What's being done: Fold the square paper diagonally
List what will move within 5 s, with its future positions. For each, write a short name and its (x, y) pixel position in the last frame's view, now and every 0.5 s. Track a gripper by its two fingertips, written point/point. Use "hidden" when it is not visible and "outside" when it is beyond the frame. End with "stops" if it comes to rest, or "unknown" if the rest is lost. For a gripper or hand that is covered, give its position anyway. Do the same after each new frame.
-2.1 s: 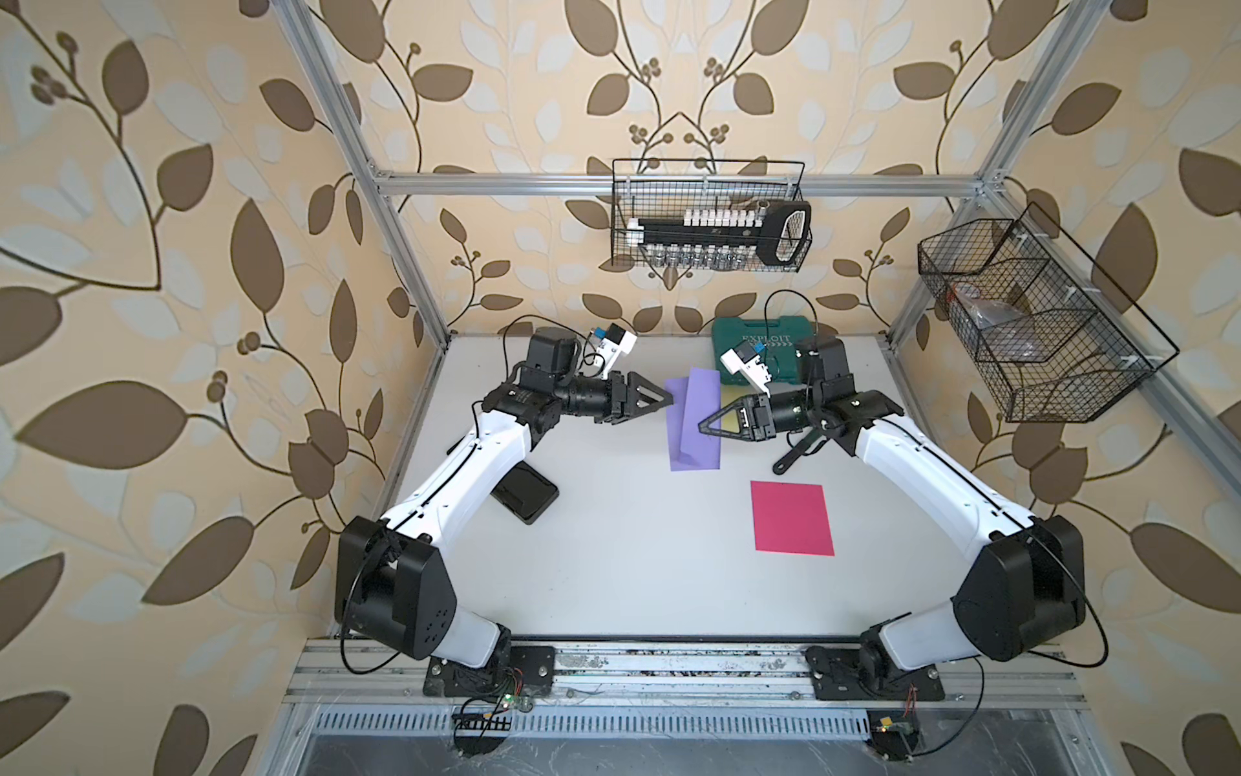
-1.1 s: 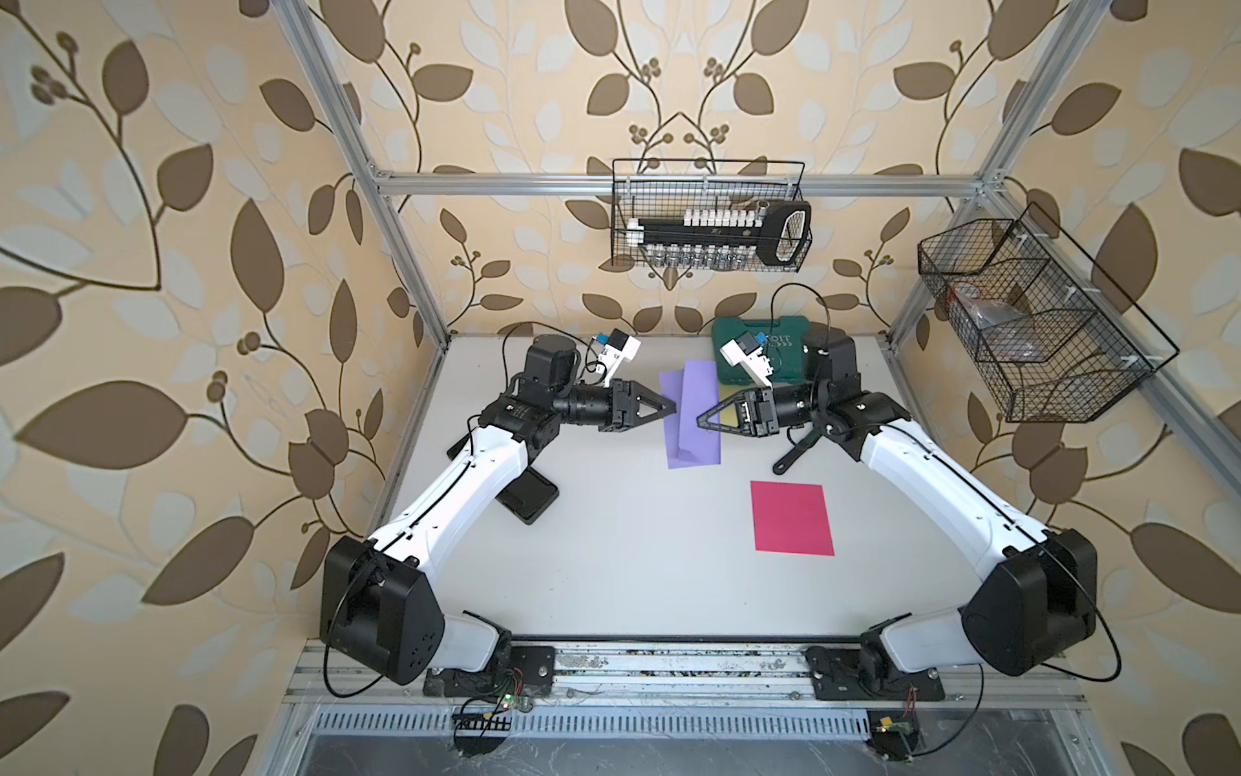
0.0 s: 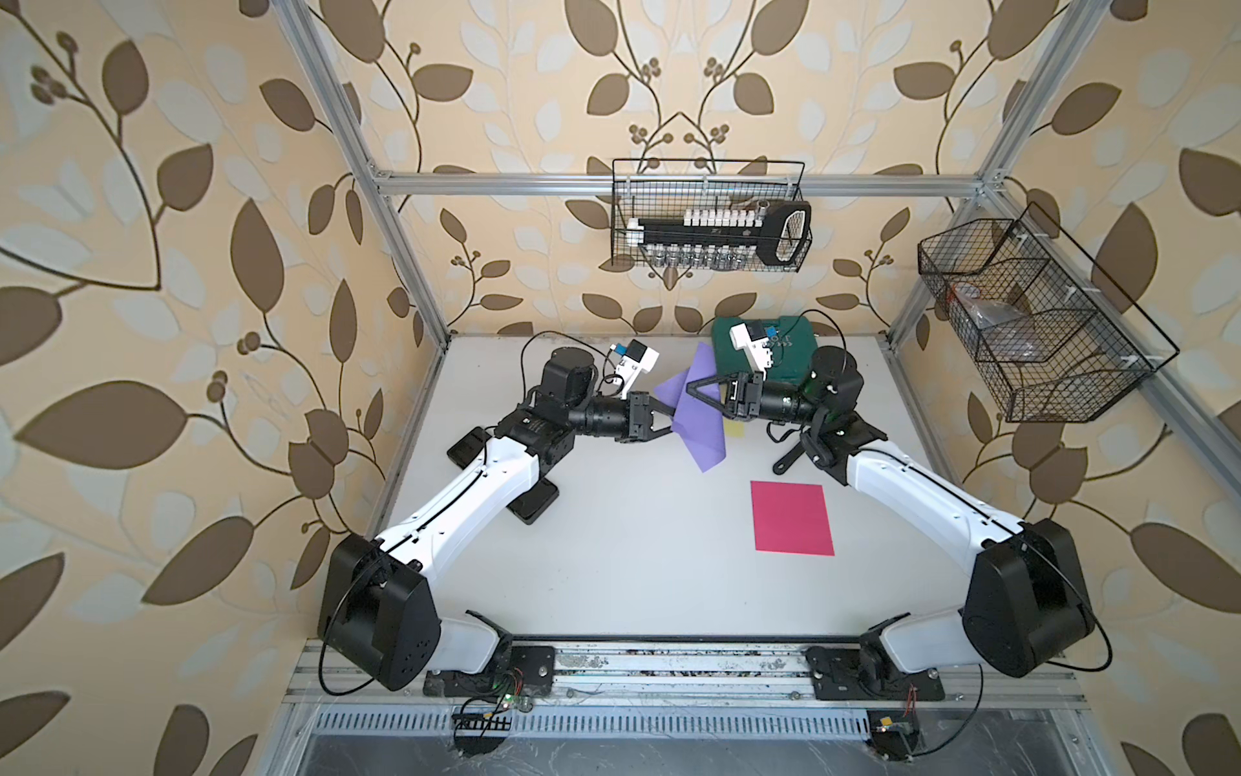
purple square paper: (694, 405) (696, 407) (700, 405) (706, 406) (717, 412) stops
robot's left gripper: (688, 421)/(688, 421) (694, 425)/(694, 425) (701, 430)/(703, 429) (696, 434)/(703, 433) (654, 406)/(661, 403) (673, 419)/(681, 414) (688, 422)/(698, 417) (700, 429)/(707, 426) (700, 424)/(701, 424) stops

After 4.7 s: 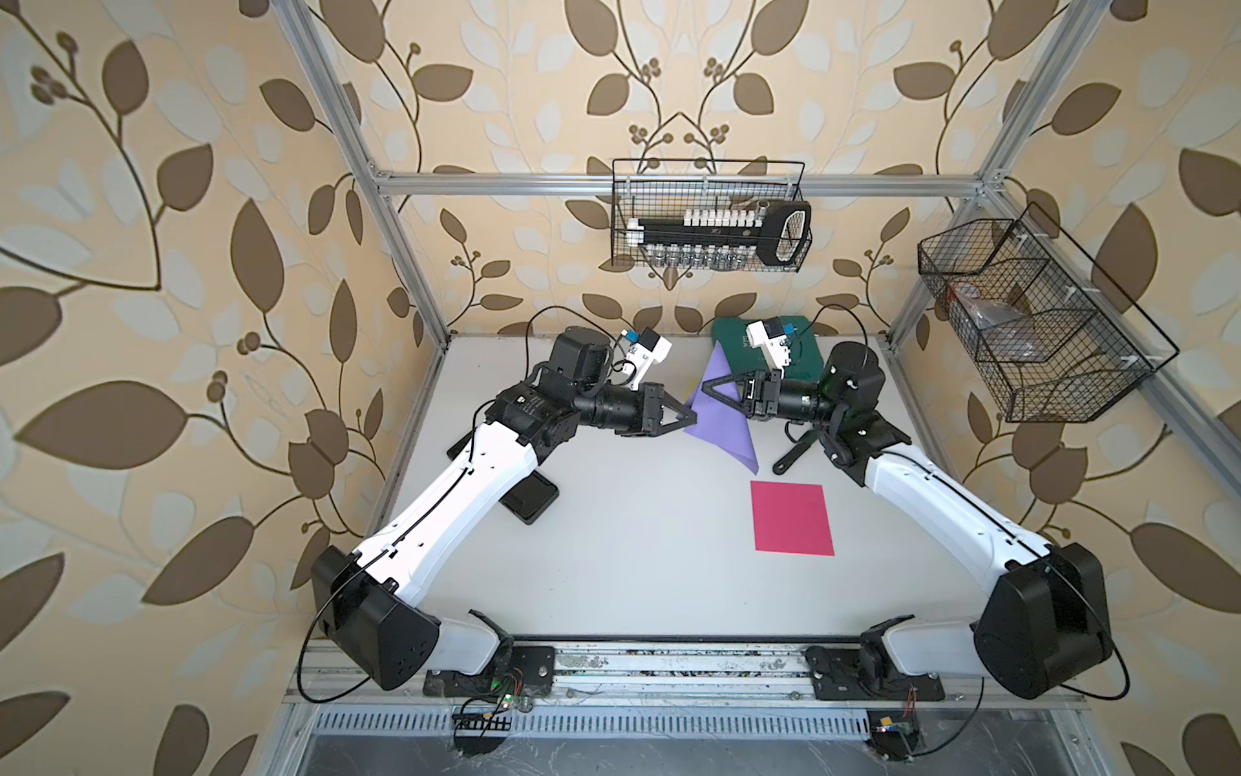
robot's left gripper: (695, 418)/(696, 418) (691, 417)/(692, 417) (685, 413)/(686, 413) (663, 408)/(676, 405) (652, 401)/(664, 410) (678, 412)/(689, 424) (682, 419)/(686, 423) (685, 423)/(685, 423) (689, 418)/(689, 418) stops
robot's right gripper: (704, 387)/(704, 388) (705, 386)/(705, 388) (706, 388)/(705, 389) (711, 385)/(711, 386) (717, 398)/(716, 396) (707, 402)/(705, 400) (700, 399)/(699, 397) (702, 396)/(700, 391) (720, 416)/(716, 405) (729, 422)/(737, 408) (723, 437)/(726, 425)

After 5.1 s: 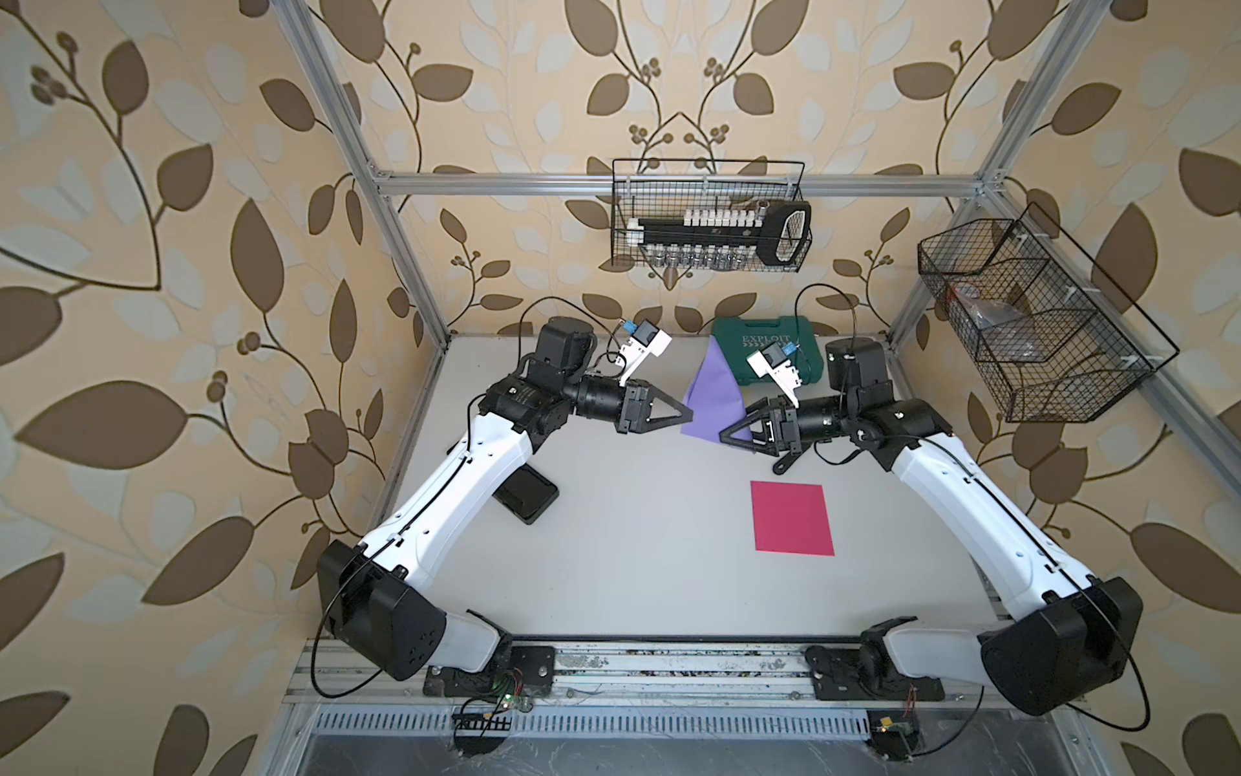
robot's left gripper: (691, 415)/(692, 415) (691, 418)/(691, 418) (688, 415)/(694, 420) (659, 393)/(665, 392) (673, 408)/(677, 409) (680, 413)/(681, 413) (686, 418)/(686, 418) (686, 420)/(687, 420) (686, 421)/(686, 421) (684, 421)/(685, 421) (654, 406)/(662, 413)
robot's right gripper: (722, 436)/(722, 427) (722, 426)/(720, 422) (720, 419)/(719, 417) (721, 418)/(719, 416) (715, 422)/(713, 420) (712, 419)/(711, 417) (710, 412)/(709, 410) (709, 410)/(708, 409) (713, 406)/(712, 404) (713, 402)/(713, 401) (725, 406)/(724, 404)

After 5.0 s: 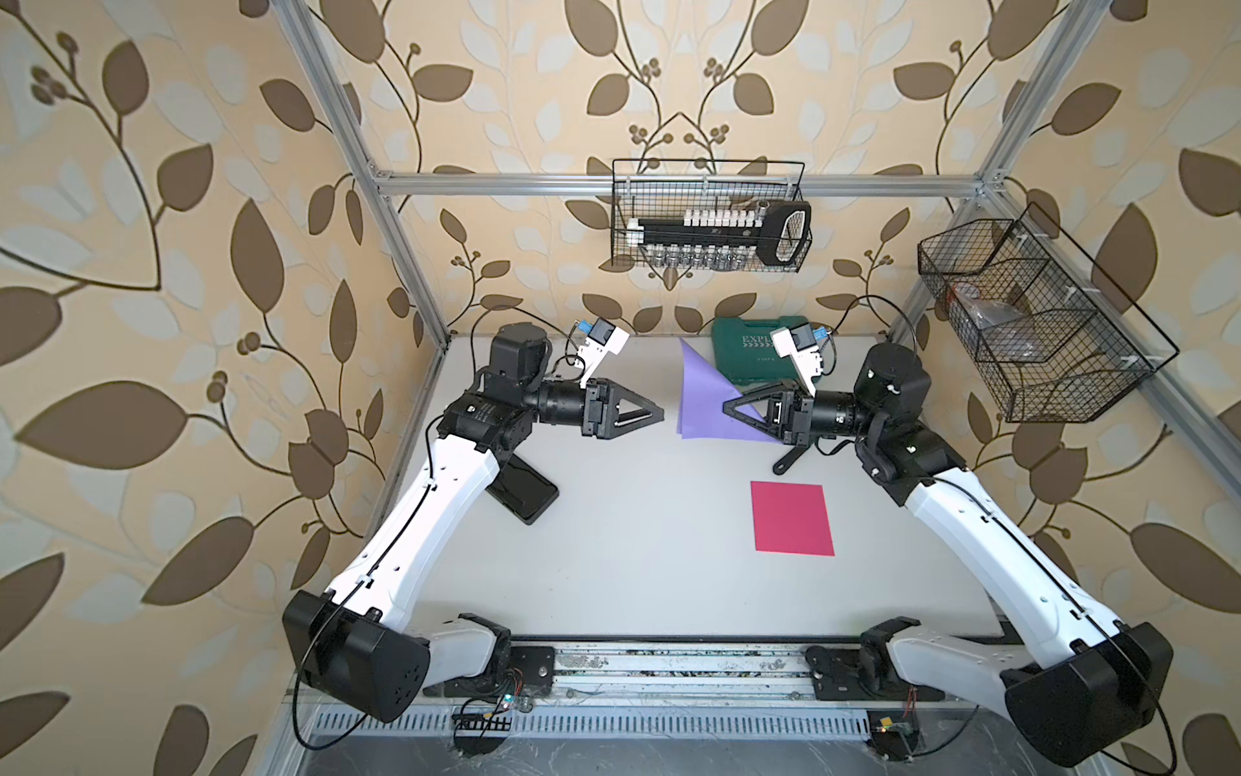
robot's left gripper: (654, 406)/(662, 413) (676, 416)/(686, 426) (675, 414)/(686, 422) (681, 417)/(686, 420) (685, 421)/(690, 423) (687, 422)/(689, 423) (689, 424)/(689, 424) (690, 429)/(690, 430) (688, 429)/(692, 433) (660, 405)/(668, 410) (668, 408)/(675, 410)

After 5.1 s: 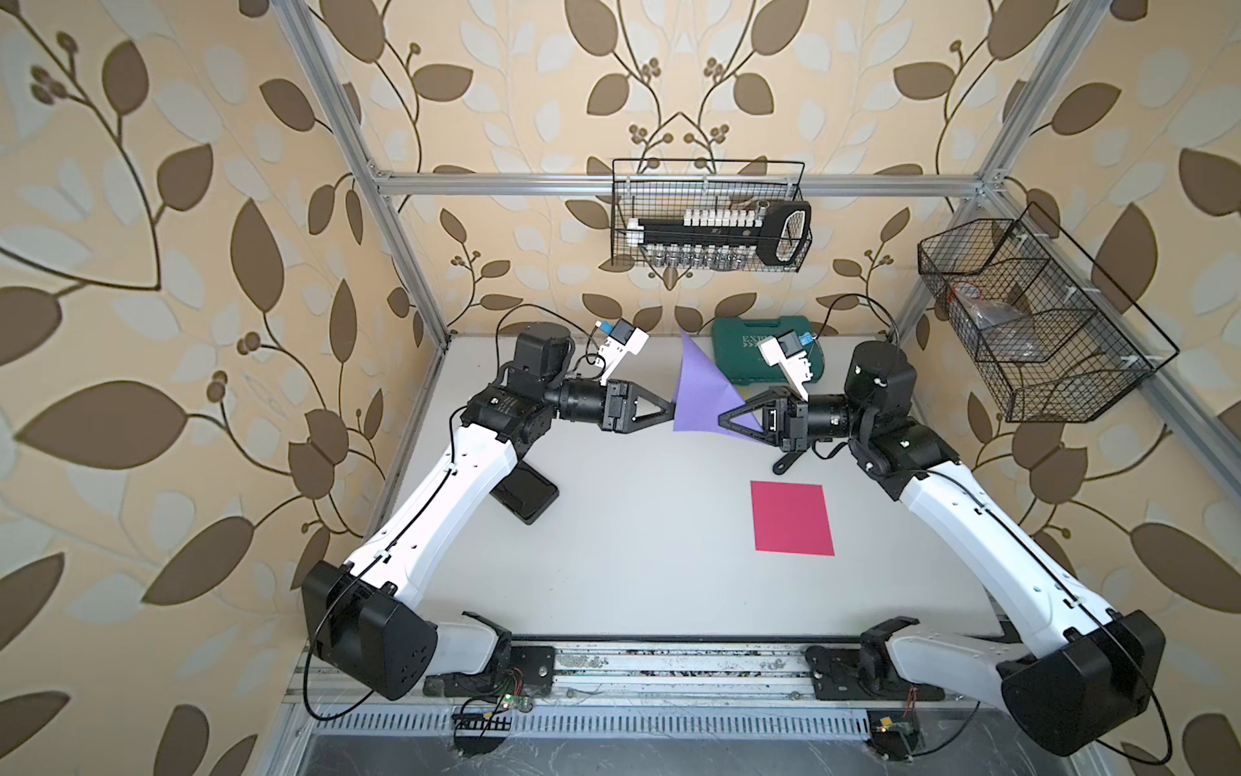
robot's left gripper: (671, 410)/(677, 412) (679, 414)/(679, 414) (683, 418)/(683, 418) (682, 419)/(682, 419) (682, 419)/(682, 419) (679, 419)/(681, 421) (644, 399)/(652, 407) (669, 416)/(676, 426) (675, 421)/(677, 424) (674, 423)/(674, 424) (674, 435)/(674, 435)

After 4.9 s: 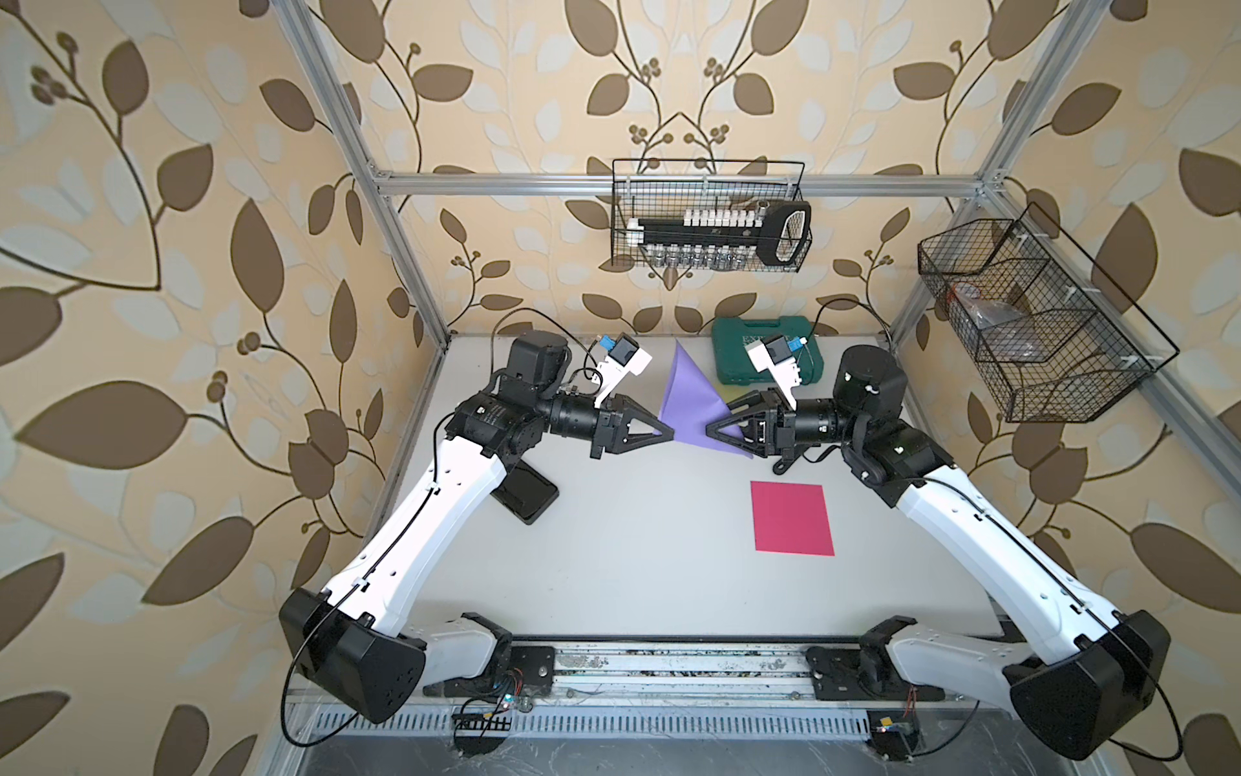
robot's right gripper: (707, 429)/(706, 420) (718, 425)/(716, 421) (718, 427)/(718, 426) (719, 428)/(719, 427) (719, 436)/(718, 434) (720, 446)/(719, 442) (721, 443)/(718, 438) (708, 416)/(708, 415) (706, 408)/(706, 407) (706, 404)/(706, 404) (704, 401)/(702, 398)

